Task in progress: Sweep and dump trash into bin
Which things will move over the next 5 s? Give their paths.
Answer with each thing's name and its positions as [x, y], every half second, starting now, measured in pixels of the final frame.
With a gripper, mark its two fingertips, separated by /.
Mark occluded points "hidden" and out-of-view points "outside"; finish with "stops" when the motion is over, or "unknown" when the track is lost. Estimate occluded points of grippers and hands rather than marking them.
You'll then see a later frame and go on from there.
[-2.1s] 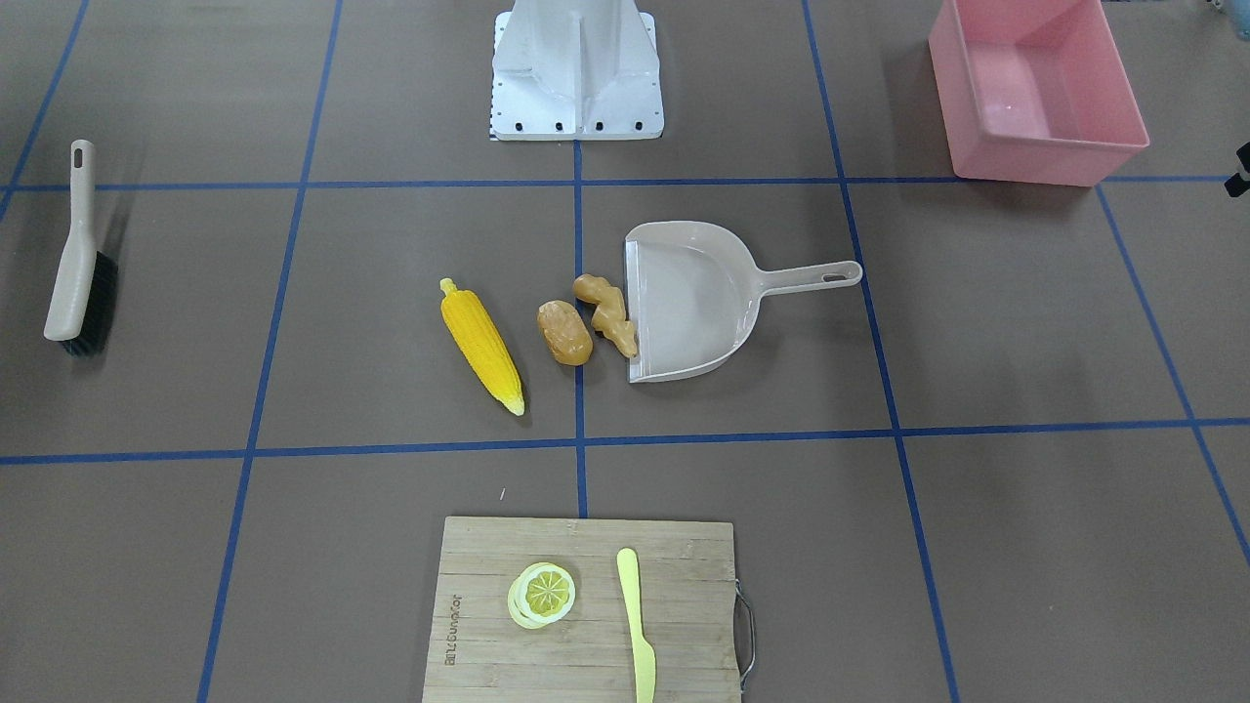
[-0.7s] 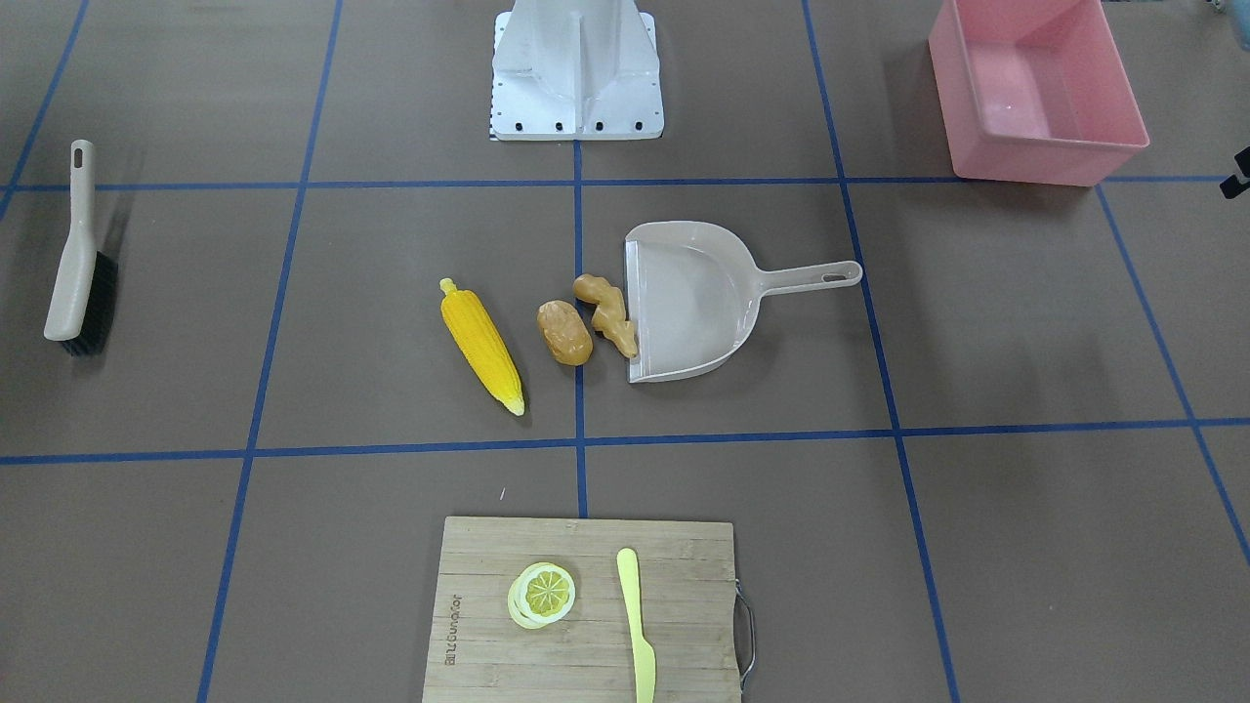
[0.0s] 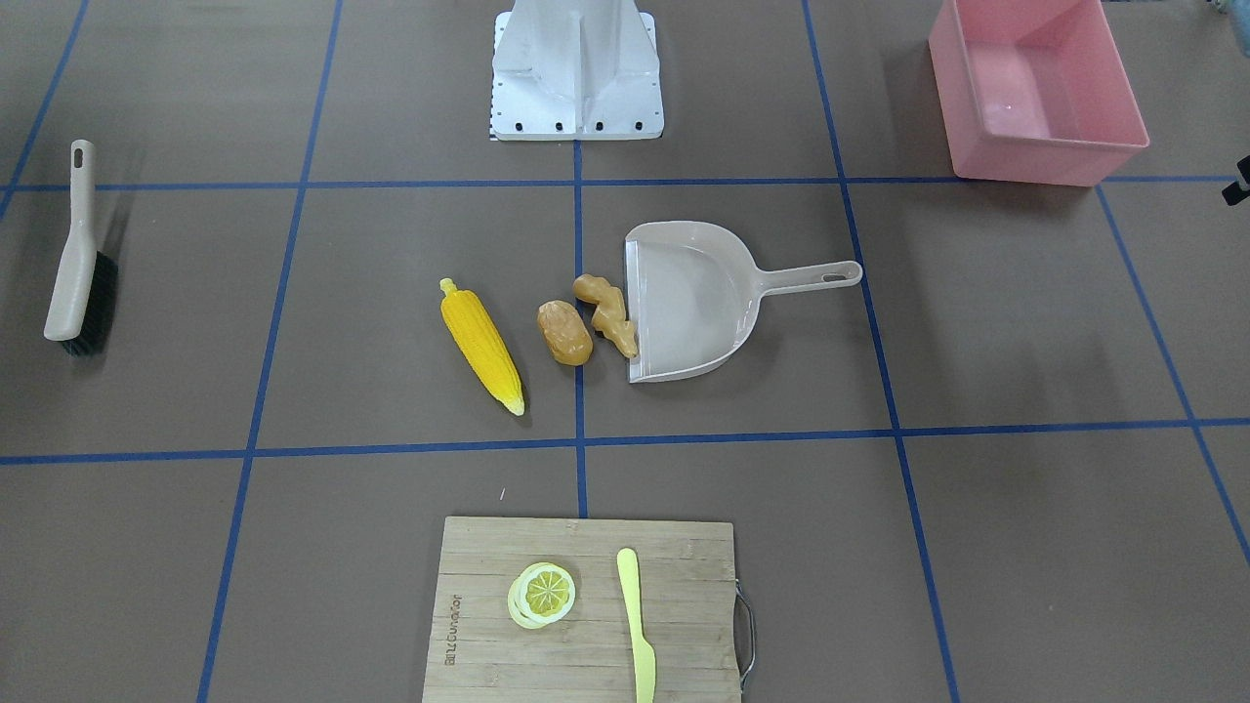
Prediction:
robot's left gripper: outside/[1230, 202] outside/[1231, 206] outside/[1239, 205] outside outside [1197, 248]/[1125, 212] [1009, 275]/[963, 210] [962, 313]/[937, 249] [944, 329]/[920, 268] [897, 308]/[874, 247] [871, 307]/[850, 250]
robot's right gripper: outside outside outside outside outside [32, 220]/outside [84, 211]/[15, 218] [110, 205]/[45, 211] [138, 205]/[71, 210] [134, 195]/[67, 199] [128, 181]/[72, 185]

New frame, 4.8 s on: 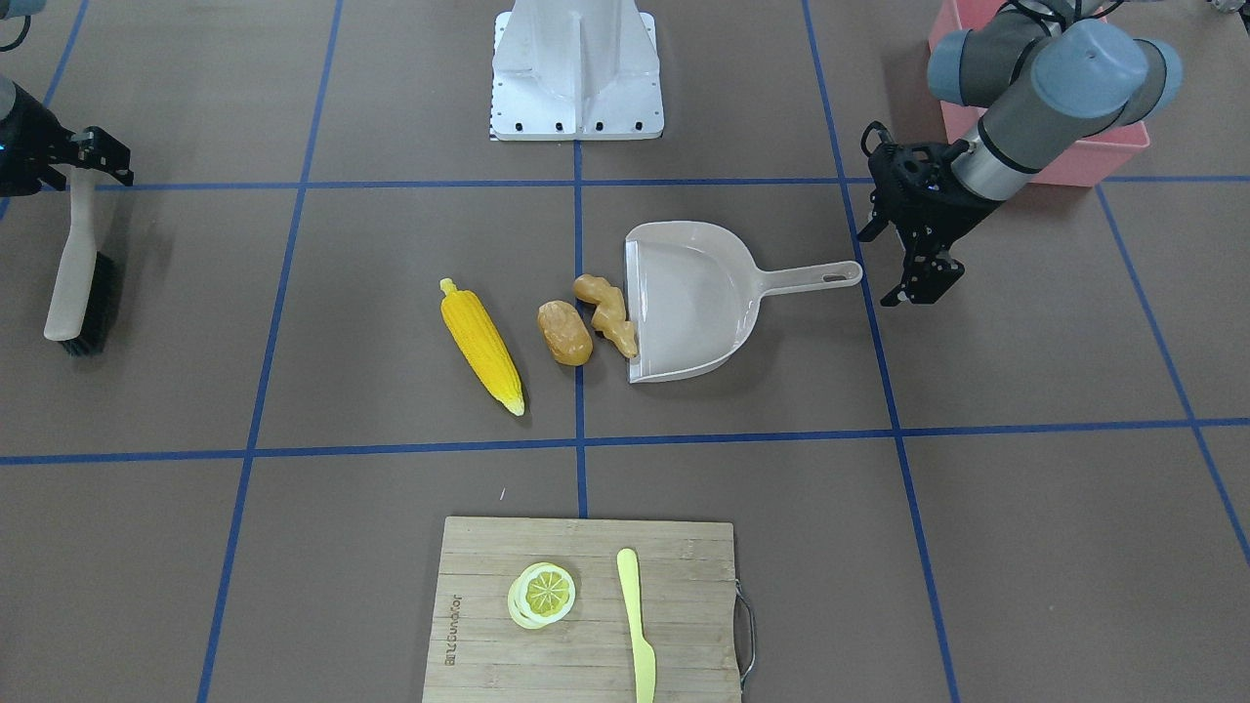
white brush with black bristles: [80, 266] [80, 266] [80, 266] [79, 266] [77, 265] [74, 264] [124, 294] [229, 305] [320, 312] [382, 312] [433, 312]
robot's left gripper: [884, 305]/[861, 246] [839, 295]/[821, 239] [814, 288]/[800, 234] [806, 303]/[789, 249] [809, 313]/[790, 259] [807, 313]/[787, 259] [805, 313]/[785, 260] [802, 312]/[782, 260] [802, 312]/[783, 263] [798, 307]/[784, 271] [791, 298]/[785, 282]
robot's right gripper: [131, 183]/[68, 187] [121, 188]/[67, 192] [114, 200]/[60, 204] [114, 211]/[73, 215] [105, 212]/[86, 214] [108, 206]/[88, 207] [145, 233]/[123, 238] [247, 242]/[225, 247] [327, 242]/[306, 245] [386, 250]/[366, 252] [430, 248]/[411, 251]

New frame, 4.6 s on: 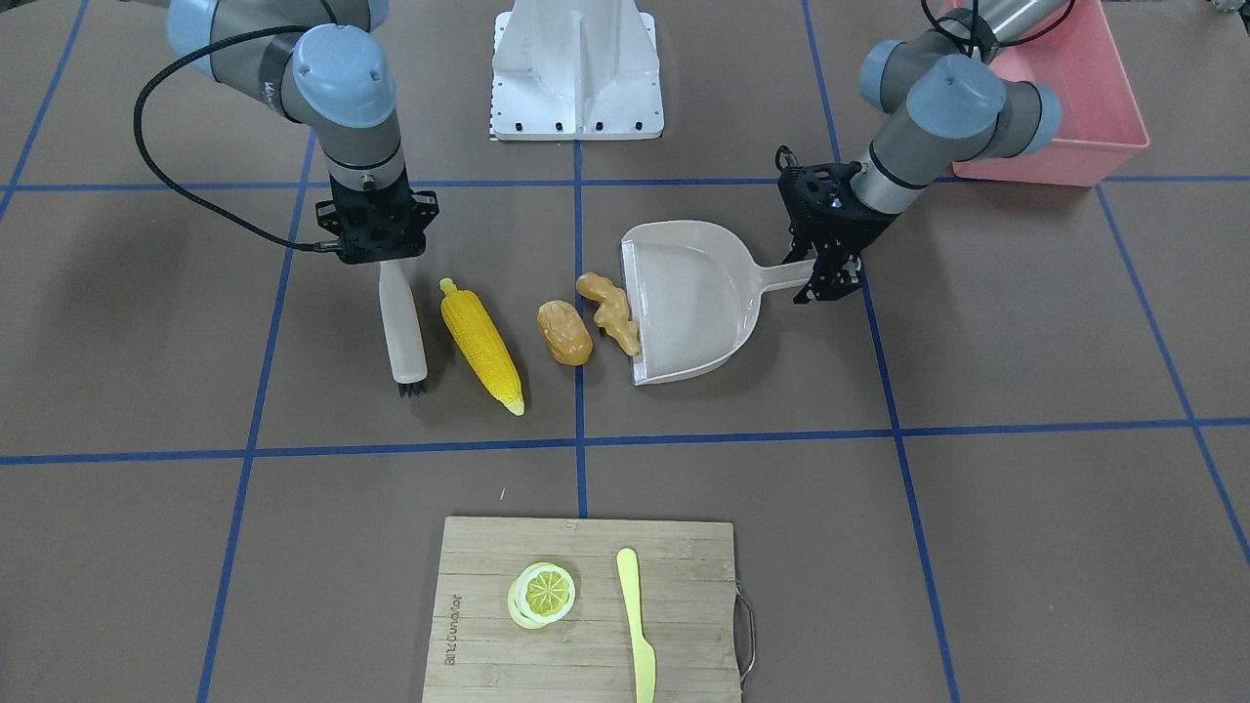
white brush with black bristles: [400, 312] [446, 312] [492, 312] [538, 308] [587, 289] [621, 275] [625, 270] [629, 264] [614, 256] [586, 247] [570, 247]
yellow corn cob: [482, 346] [512, 347] [541, 348] [576, 347] [627, 335] [662, 327] [667, 325] [672, 323] [664, 322] [647, 322] [639, 317]
brown potato: [564, 332] [577, 331] [589, 329] [612, 328] [665, 325] [701, 325] [706, 328] [711, 331] [710, 331] [705, 329] [698, 325]
ginger root: [611, 311] [618, 307] [624, 303] [640, 299] [684, 290] [713, 284] [715, 282] [716, 280] [715, 279] [712, 278] [706, 273]
robot's left gripper: [792, 300]/[785, 280] [790, 297]/[785, 283] [789, 294]/[786, 286] [787, 291]/[785, 287] [786, 289]/[786, 289] [786, 289]/[785, 289] [786, 289]/[785, 289] [784, 288]/[783, 287] [777, 284]/[777, 284] [772, 281]/[772, 281] [767, 278]/[767, 278]
robot's right gripper: [398, 249]/[379, 251] [440, 247]/[422, 250] [483, 253]/[465, 256] [539, 247]/[521, 250] [589, 224]/[572, 227] [626, 219]/[610, 223] [652, 207]/[635, 212] [645, 208]/[629, 213] [609, 198]/[592, 202] [582, 191]/[565, 194] [566, 195]/[549, 198]

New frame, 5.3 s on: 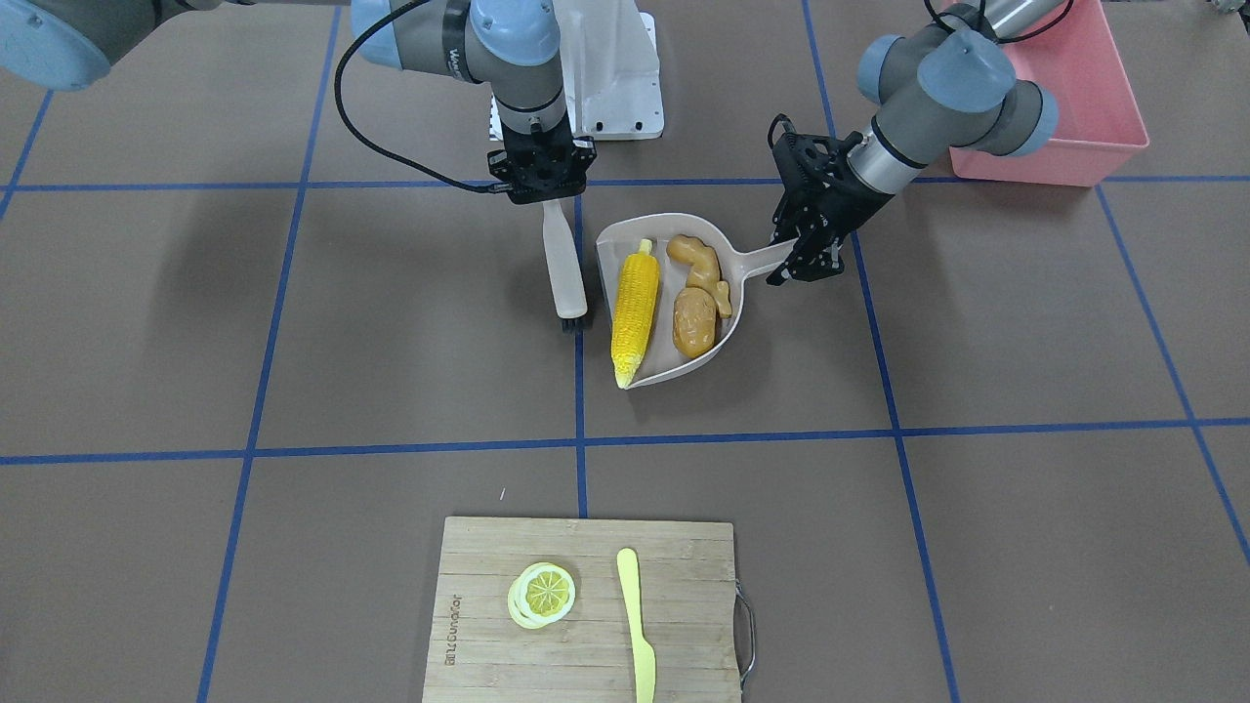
white brush with black bristles: [562, 250] [503, 243] [400, 248] [261, 266] [167, 280] [145, 281] stops
white dustpan: [684, 291] [682, 278] [710, 253] [768, 210] [845, 188] [932, 200] [1030, 180] [1085, 133] [1111, 78] [1085, 22] [1069, 6]
yellow corn cob: [635, 312] [639, 300] [674, 273] [739, 230] [824, 208] [926, 221] [1032, 203] [1091, 159] [1116, 103] [1080, 40] [1049, 26]
brown potato: [693, 322] [695, 309] [729, 284] [793, 242] [878, 216] [978, 221] [1077, 196] [1133, 146] [1159, 88] [1128, 27] [1102, 6]
ginger root: [701, 269] [701, 257] [727, 232] [782, 190] [855, 166] [937, 172] [1026, 151] [1081, 106] [1114, 55] [1107, 8] hidden
robot's left gripper: [764, 276]/[764, 276] [761, 267]/[761, 267] [782, 246]/[781, 246] [861, 192]/[860, 191] [916, 161]/[916, 161] [993, 166]/[992, 166] [1077, 134]/[1076, 133] [1148, 100]/[1148, 100] [1152, 20]/[1152, 20] outside outside
robot's right gripper: [560, 197]/[543, 200] [512, 191]/[495, 194] [413, 194]/[394, 197] [262, 208]/[241, 209] [183, 230]/[163, 230] [173, 229]/[154, 230] [174, 229]/[155, 230] [175, 230]/[155, 231] [199, 224]/[136, 228] [124, 236]/[52, 240] outside

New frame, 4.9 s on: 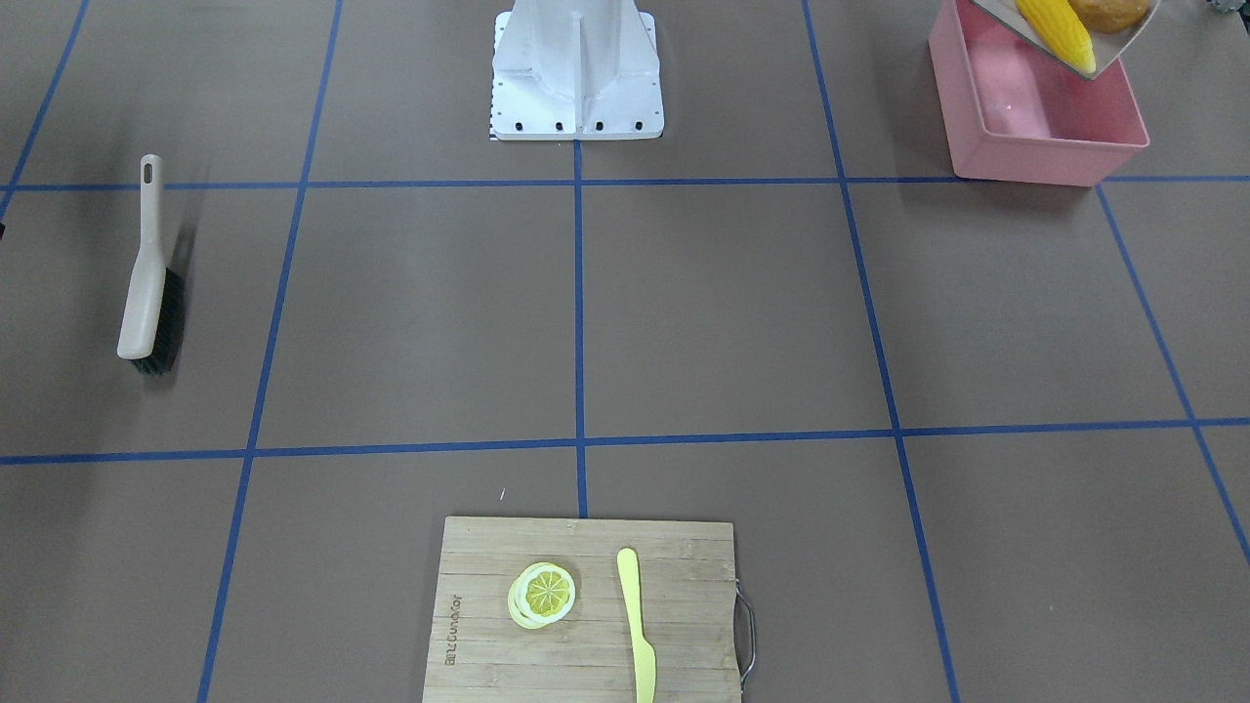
white dustpan: [1070, 6] [1064, 6] [1059, 6] [1066, 5] [1072, 5] [1078, 4] [1074, 5] [1070, 6] [1074, 12] [1084, 23] [1060, 63]
yellow corn cob: [1053, 22] [1028, 48] [1006, 72] [1009, 73] [1011, 74] [1014, 75] [1020, 85] [1025, 96] [1027, 100] [1027, 100] hidden
brown potato: [1107, 6] [1074, 6] [1043, 6] [1041, 11] [1039, 15] [1036, 23] [1019, 63] [1003, 104] [996, 119] [996, 119] hidden
ginger root: hidden hidden [969, 2] [967, 4] [966, 6] [965, 8] [967, 15] [970, 21] stops
pink bin: [1035, 88] [1035, 88] [1035, 88] [1036, 89] [1037, 89] [1038, 91] [1043, 102] [1049, 113] stops
robot's left gripper: outside outside outside outside outside outside outside outside outside outside [1161, 8]/[1161, 8]

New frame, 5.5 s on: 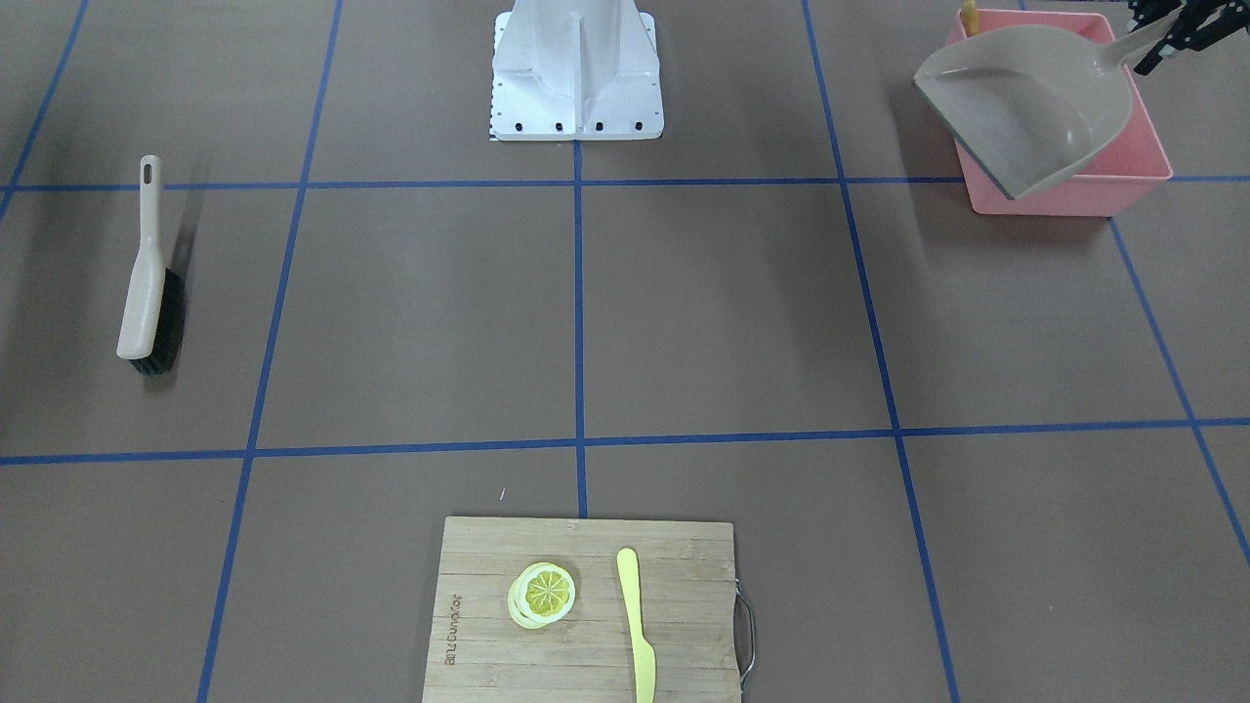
white dustpan: [1037, 102] [953, 143] [869, 184] [804, 221] [756, 255] [708, 289] [684, 305] stops
robot's left gripper: [1126, 69]/[1125, 69] [1045, 103]/[1044, 102] [961, 159]/[961, 159] [883, 240]/[883, 240] [827, 284]/[827, 284] [784, 310]/[784, 309] [761, 301]/[761, 300] [761, 308]/[761, 308] [758, 312]/[758, 303] [767, 326]/[766, 269] [890, 293]/[873, 238]

